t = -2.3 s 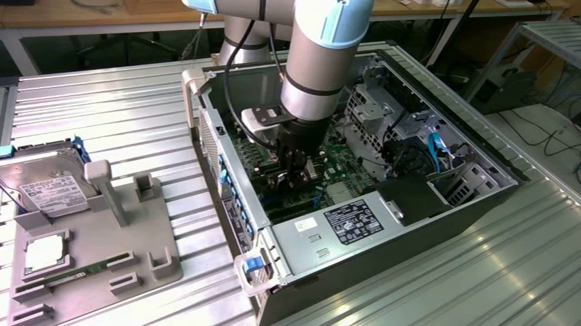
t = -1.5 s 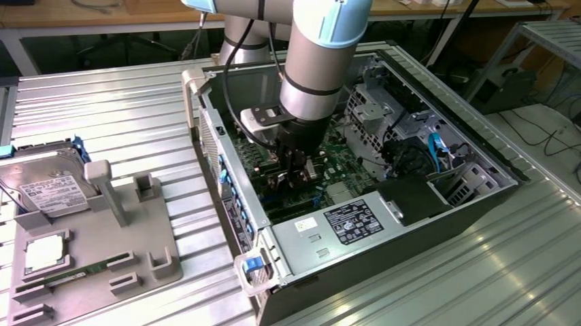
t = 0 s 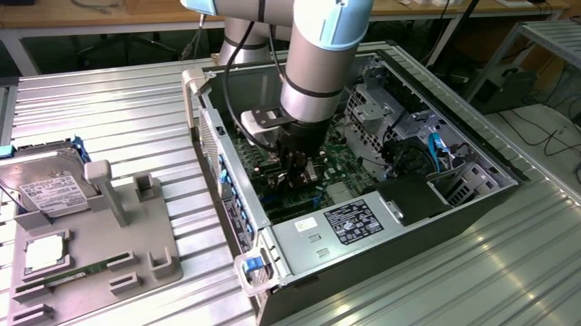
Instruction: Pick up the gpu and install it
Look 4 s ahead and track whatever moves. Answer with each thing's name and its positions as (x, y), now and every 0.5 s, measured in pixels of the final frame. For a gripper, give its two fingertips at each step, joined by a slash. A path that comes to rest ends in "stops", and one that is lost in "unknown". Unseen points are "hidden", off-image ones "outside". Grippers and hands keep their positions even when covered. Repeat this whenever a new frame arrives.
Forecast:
gripper: (285, 181)/(290, 189) (285, 182)/(290, 190) (287, 165)/(294, 179) (287, 160)/(295, 174) (288, 161)/(294, 172) (291, 166)/(292, 166) stops

